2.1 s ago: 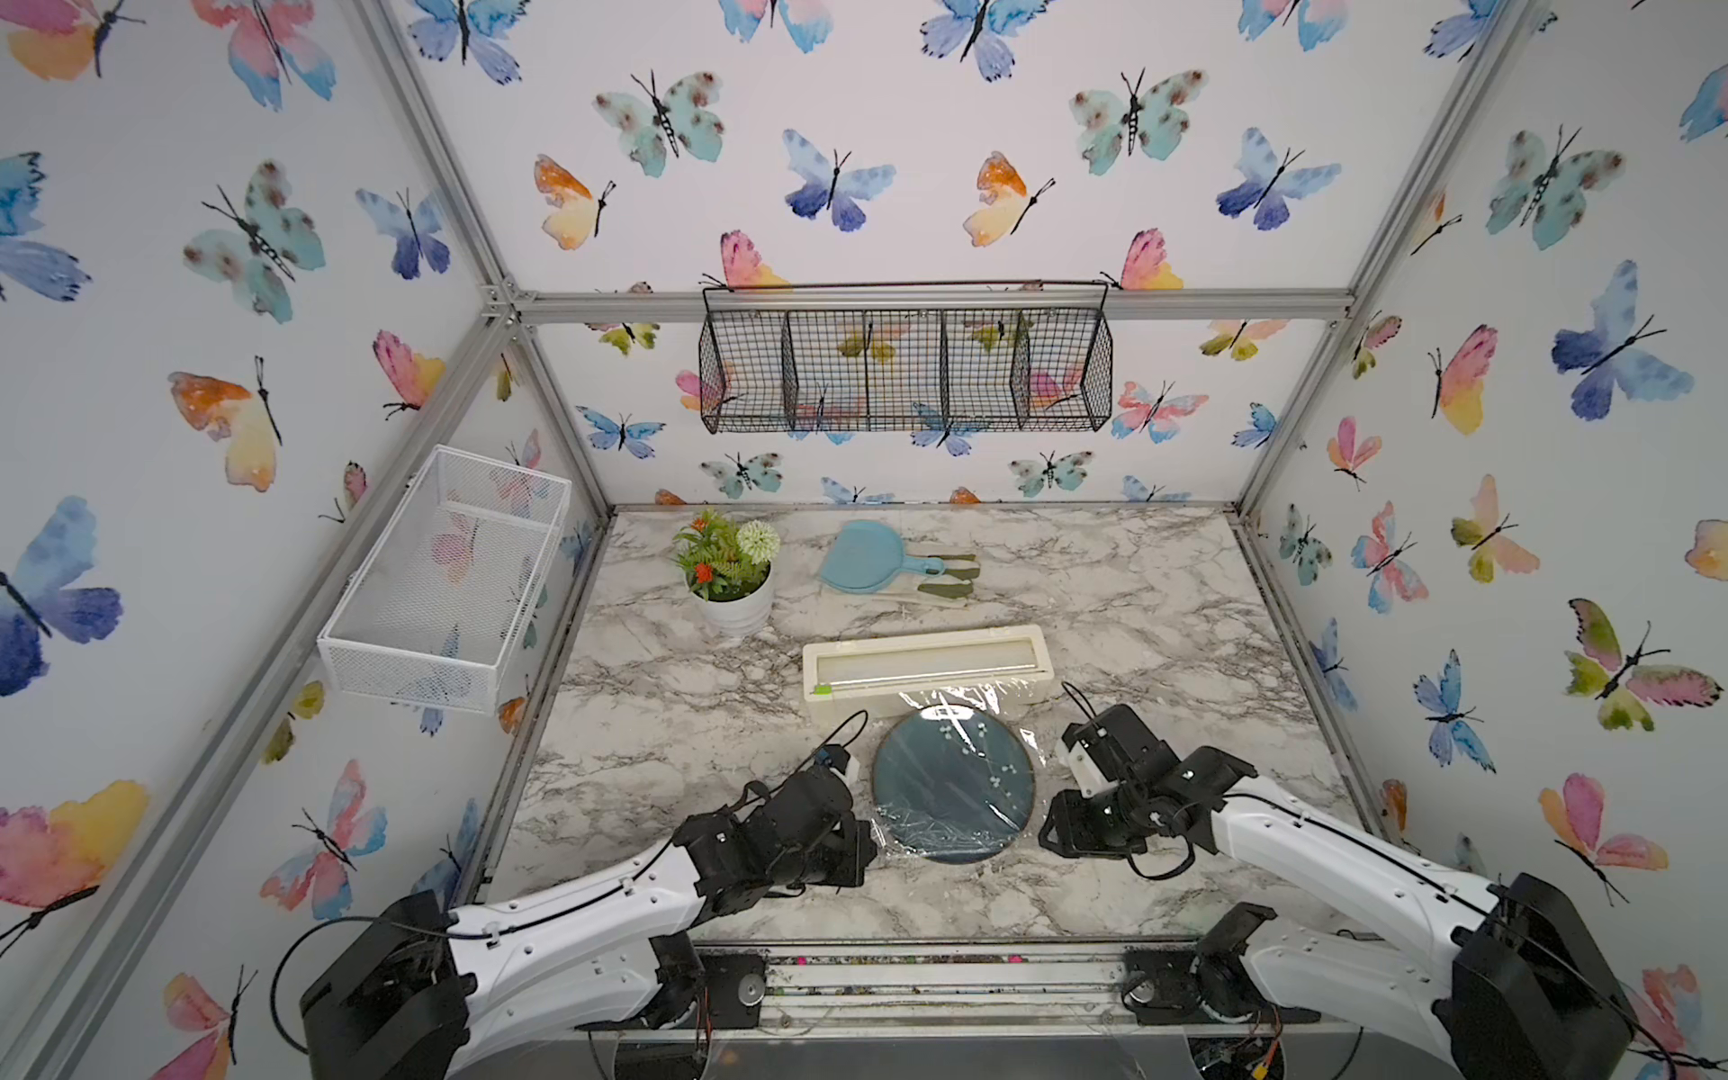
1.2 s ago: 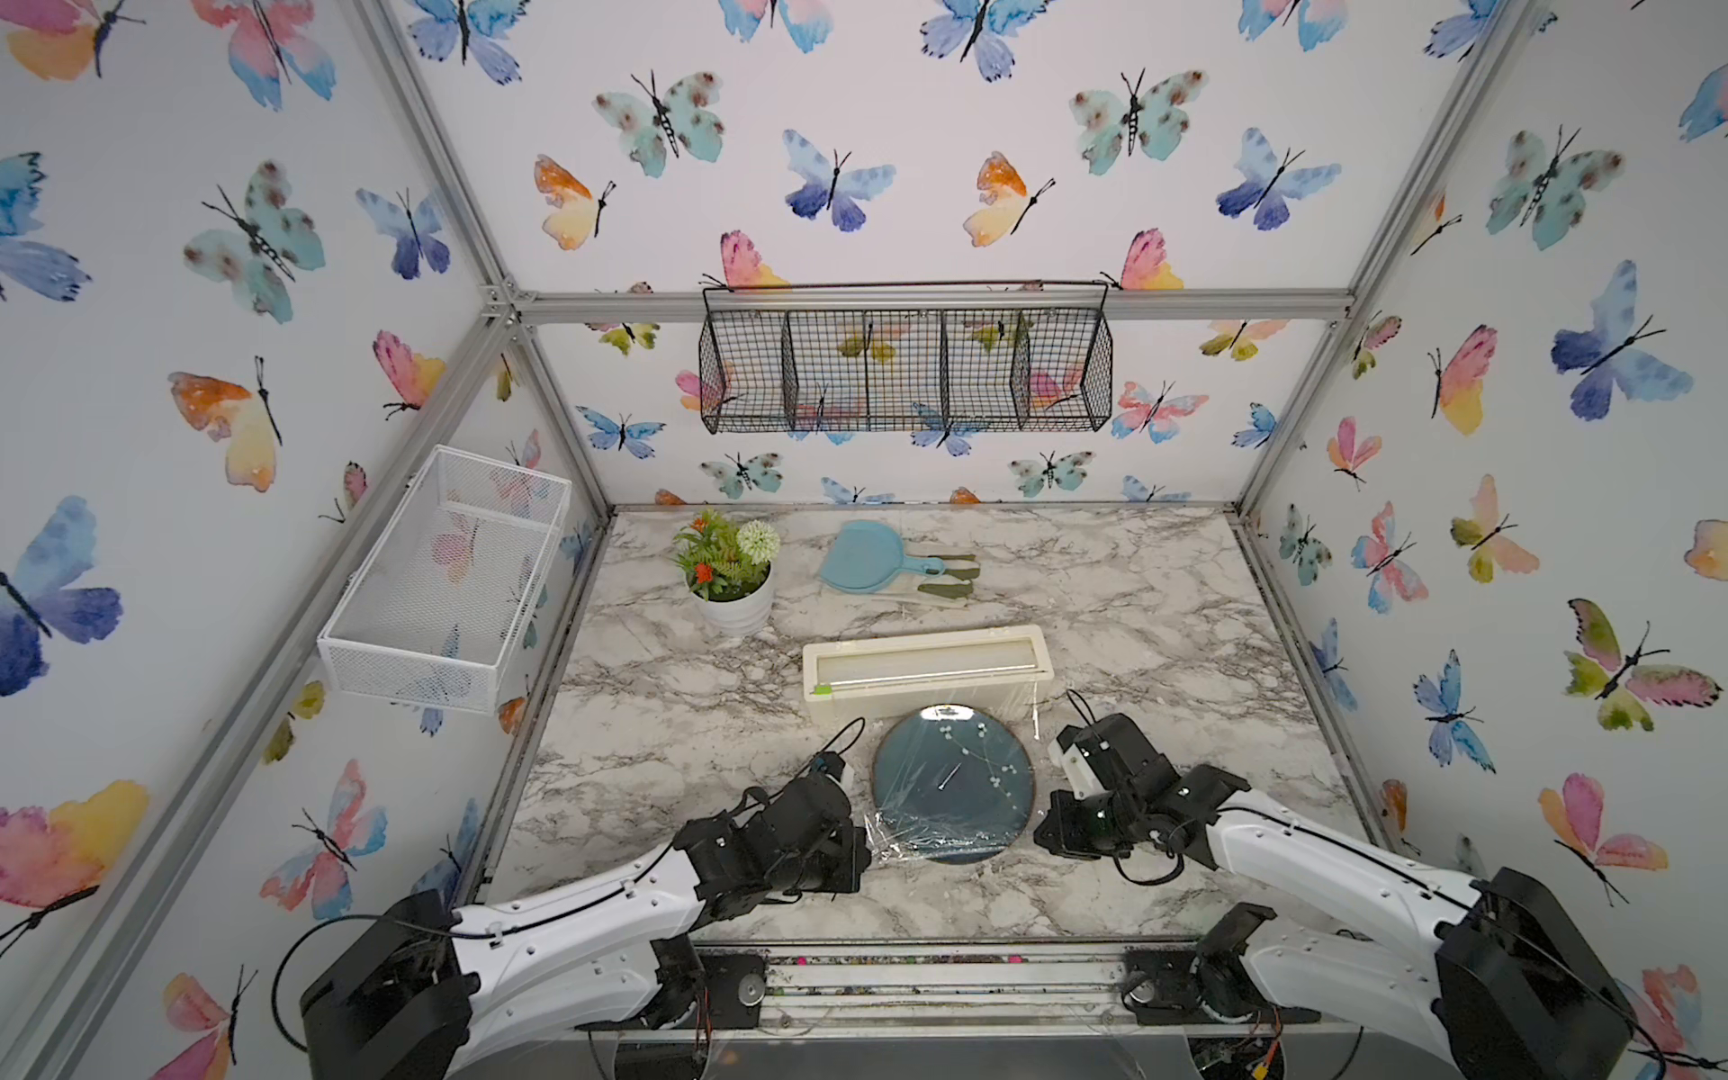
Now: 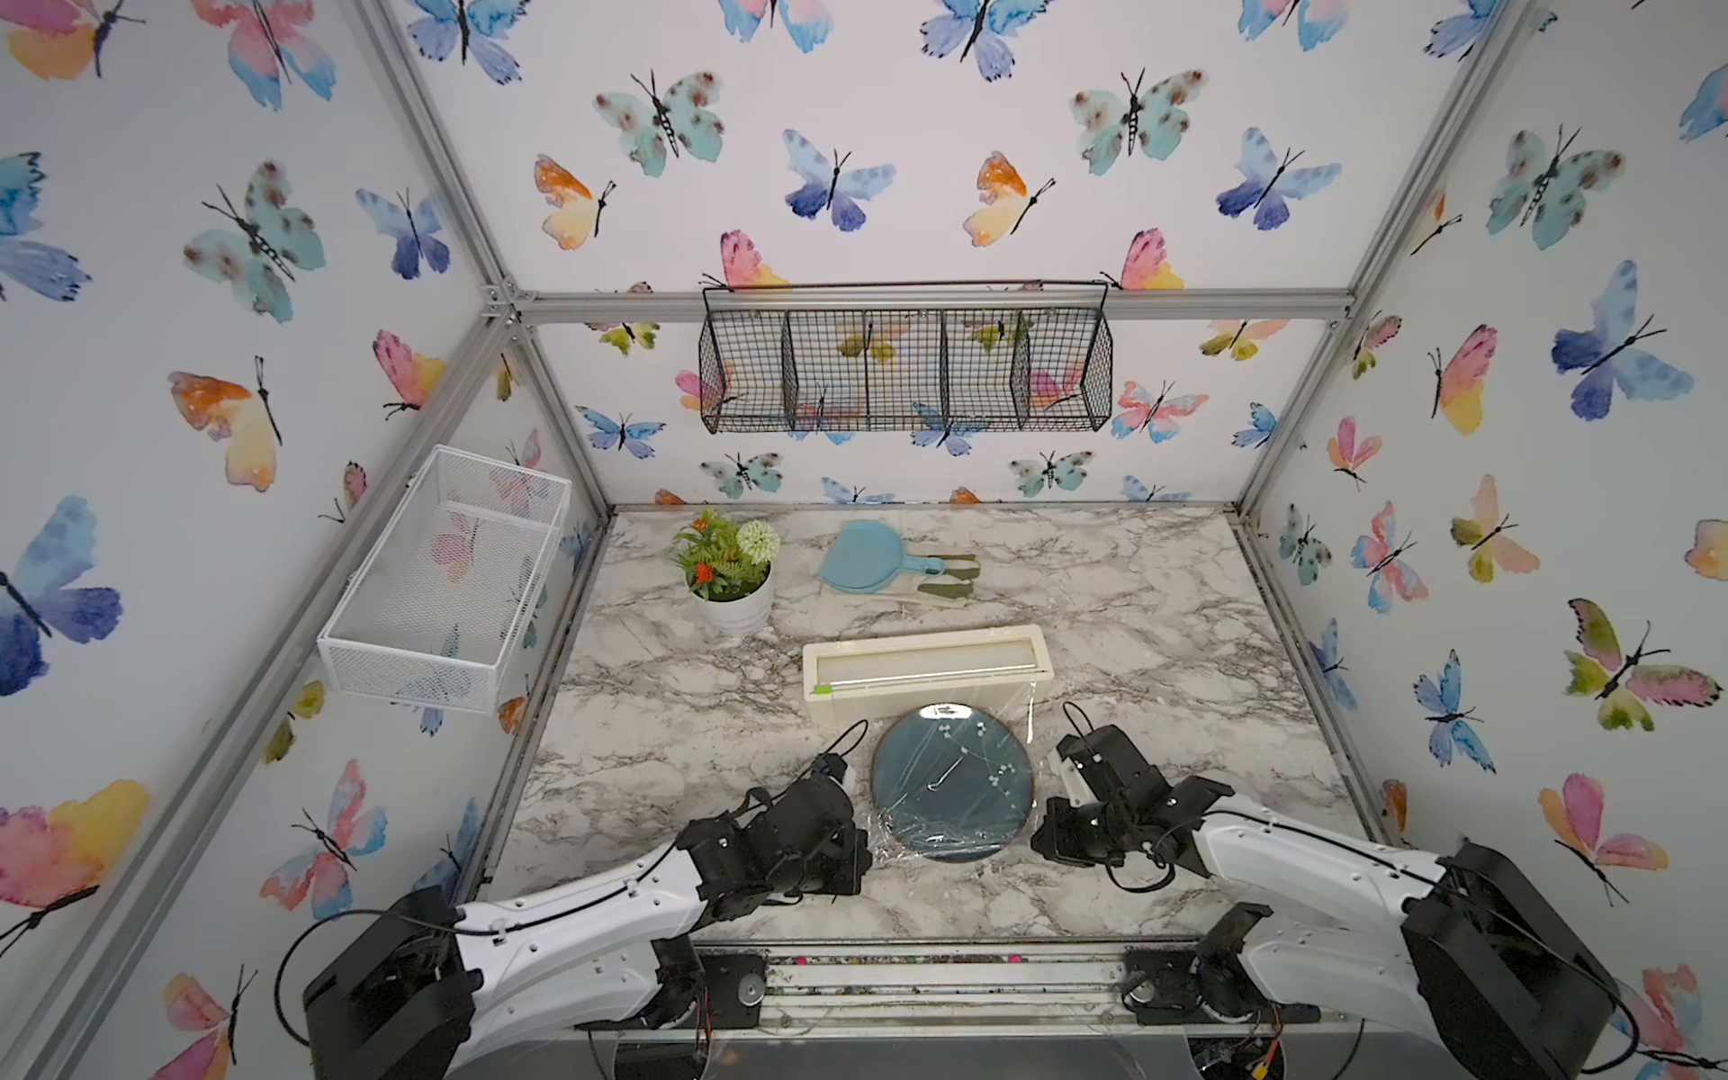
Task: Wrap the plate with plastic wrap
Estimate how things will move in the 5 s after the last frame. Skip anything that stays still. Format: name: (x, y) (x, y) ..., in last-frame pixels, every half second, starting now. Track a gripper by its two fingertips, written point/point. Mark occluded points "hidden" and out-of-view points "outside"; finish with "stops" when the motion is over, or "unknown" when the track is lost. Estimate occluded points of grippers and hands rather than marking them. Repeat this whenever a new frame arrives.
robot's left gripper: (867, 862)/(870, 862) (886, 860)/(888, 861) (866, 874)/(868, 874) (864, 885)/(866, 885) (870, 870)/(873, 870) (882, 839)/(884, 839) (866, 831)/(897, 826) (817, 821)/(856, 812) (838, 738)/(876, 726) stops
robot's right gripper: (1033, 843)/(1034, 843) (1050, 833)/(1051, 834) (1060, 853)/(1061, 853) (1054, 863)/(1055, 863) (1045, 835)/(1046, 835) (1031, 815)/(1031, 815) (1038, 806)/(1053, 809) (1047, 772)/(1081, 779) (1057, 677)/(1085, 689) (1030, 674)/(1054, 684) (1030, 662)/(1050, 674)

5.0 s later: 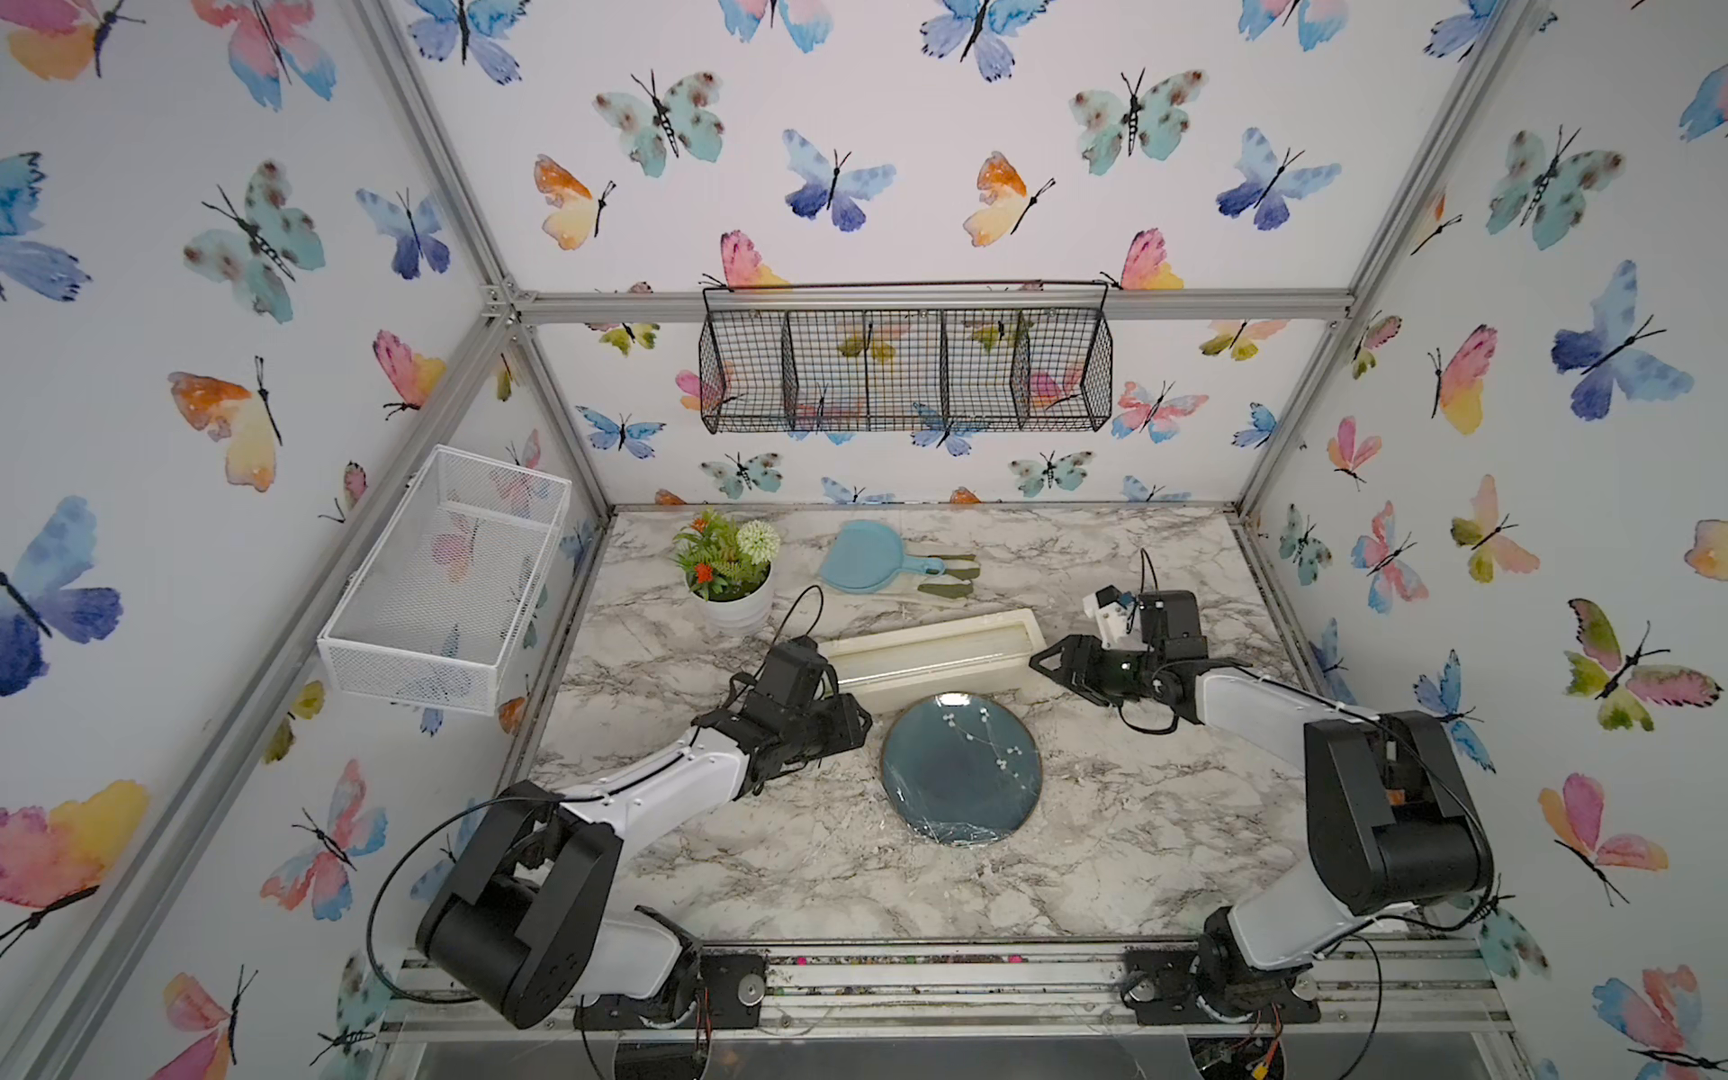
robot's left gripper: (840, 728)/(869, 720) (851, 722)/(869, 718) (804, 721)/(841, 709) (771, 691)/(800, 676) (797, 681)/(828, 666) (801, 688)/(830, 675) (808, 675)/(835, 661) (804, 676)/(835, 659) (800, 660)/(829, 644) stops
robot's right gripper: (1030, 662)/(1050, 674) (1029, 671)/(1048, 683) (1029, 604)/(1055, 613) (886, 618)/(913, 614) (866, 675)/(889, 669) (858, 674)/(888, 666) (852, 671)/(884, 663) (844, 665)/(876, 657) (836, 668)/(868, 659) (823, 674)/(858, 664) (816, 674)/(851, 665)

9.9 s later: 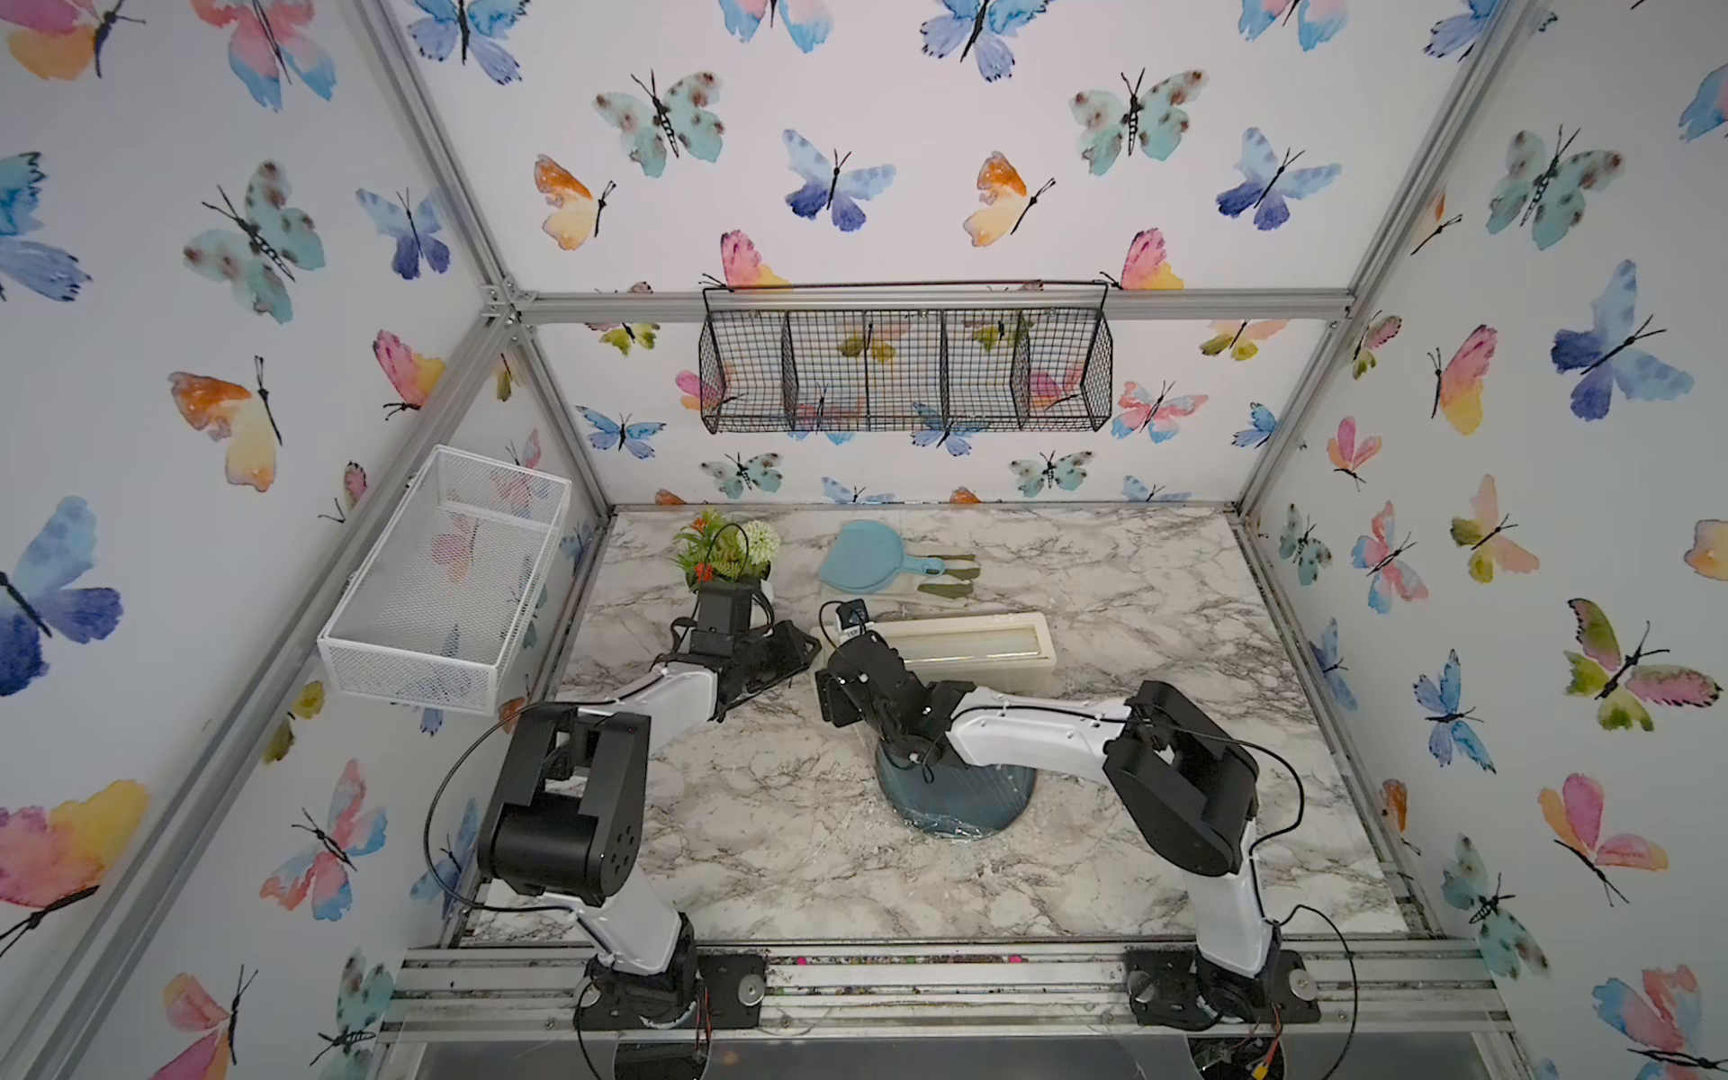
robot's left gripper: (807, 655)/(817, 650) (807, 654)/(818, 648) (806, 647)/(815, 643) (804, 645)/(813, 640) (806, 643)/(814, 639) (796, 650)/(818, 638) (792, 663)/(828, 646) (795, 678)/(840, 658) (800, 685)/(849, 662) (797, 679)/(844, 655) (810, 647)/(854, 623)
robot's right gripper: (816, 670)/(861, 658) (816, 665)/(861, 654) (820, 662)/(866, 653) (825, 660)/(872, 654) (849, 660)/(896, 657) (870, 657)/(918, 654) (831, 659)/(883, 648) (838, 663)/(887, 652) (847, 668)/(896, 657) (839, 662)/(889, 650) (845, 641)/(896, 632)

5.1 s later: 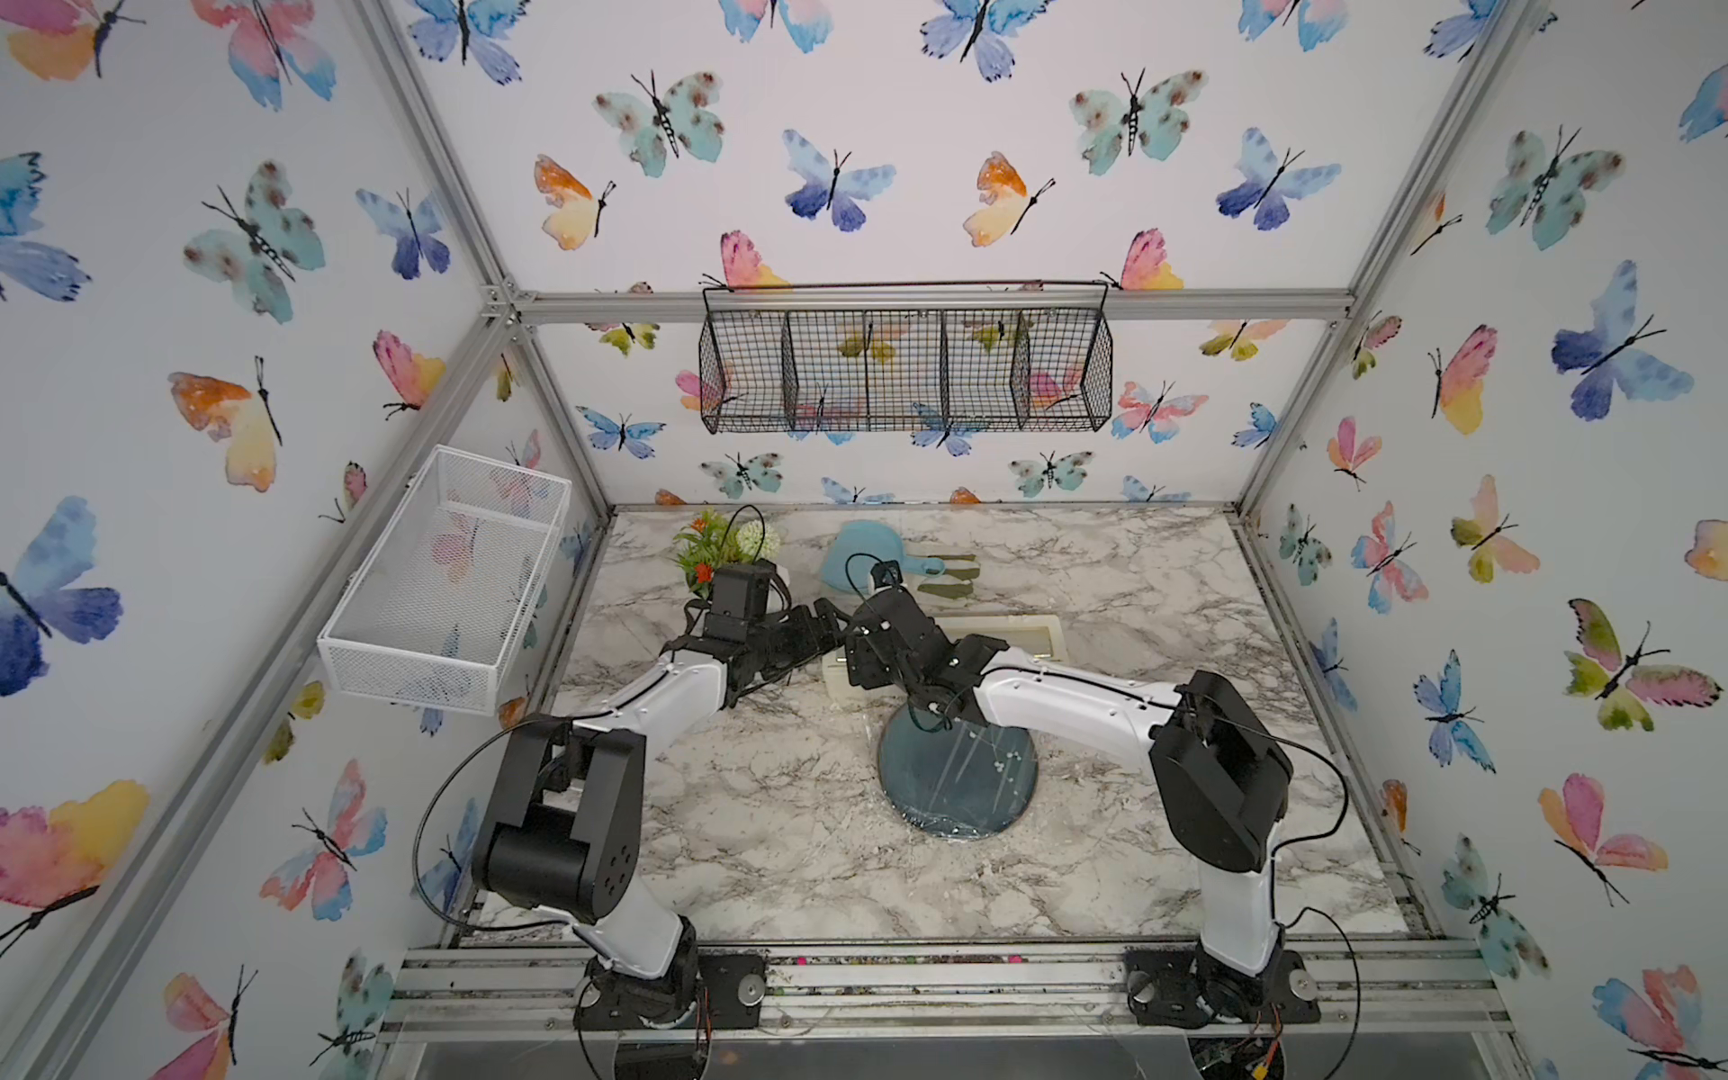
robot's right gripper: (845, 642)/(895, 632) (841, 653)/(890, 641) (838, 651)/(888, 640) (836, 652)/(886, 642) (840, 650)/(881, 643) (842, 651)/(881, 644) (848, 653)/(887, 647) (861, 650)/(899, 647) (876, 650)/(912, 649) (897, 647)/(934, 645) (900, 646)/(944, 641)

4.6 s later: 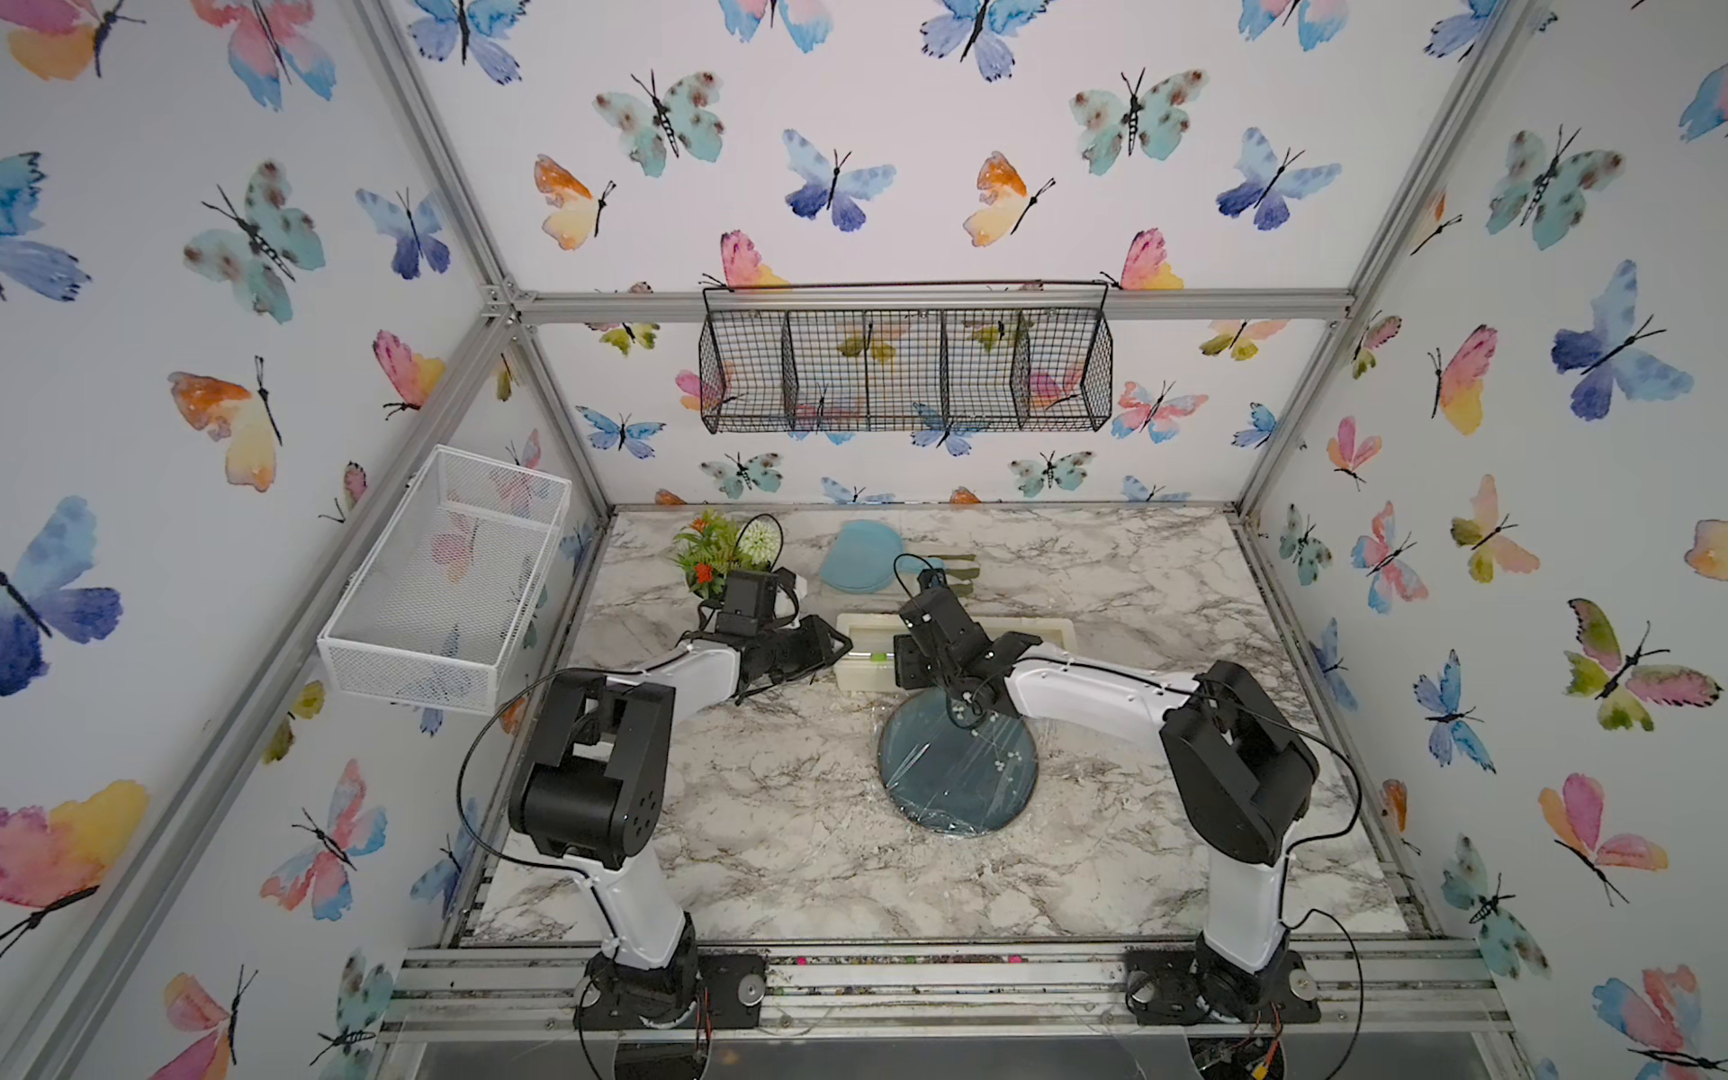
robot's left gripper: (830, 654)/(844, 648) (823, 658)/(844, 648) (820, 683)/(854, 674) (848, 731)/(876, 723) (868, 709)/(890, 703) (880, 701)/(882, 701) (879, 703)/(881, 702) (877, 705)/(879, 704) (871, 706)/(873, 705) stops
robot's right gripper: (897, 646)/(935, 644) (900, 645)/(945, 639) (904, 630)/(946, 624) (884, 636)/(921, 630) (875, 656)/(913, 648) (863, 649)/(902, 641) (859, 653)/(899, 644) (863, 655)/(903, 644) (869, 655)/(909, 645) (897, 656)/(936, 646) (964, 658)/(1005, 652)

